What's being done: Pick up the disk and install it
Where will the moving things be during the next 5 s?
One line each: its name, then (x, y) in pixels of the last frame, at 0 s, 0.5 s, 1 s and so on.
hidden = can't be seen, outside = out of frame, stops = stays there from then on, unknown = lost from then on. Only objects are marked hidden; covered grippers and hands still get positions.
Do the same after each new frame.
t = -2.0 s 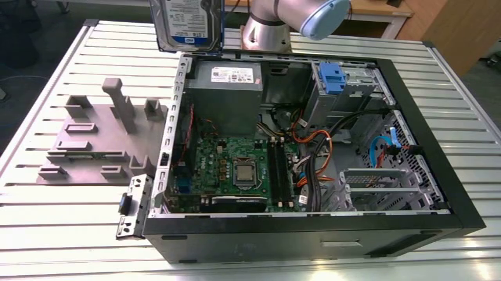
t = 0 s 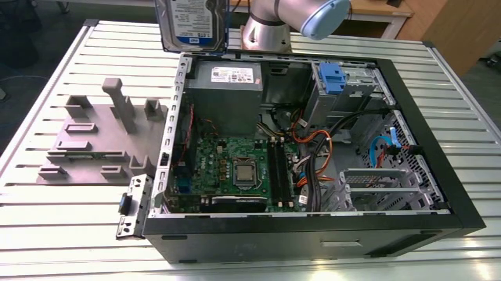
hard drive in blue caddy: (193, 25) (194, 25) (195, 26) (196, 26) (197, 26) (198, 26) (199, 26) (200, 26) stops

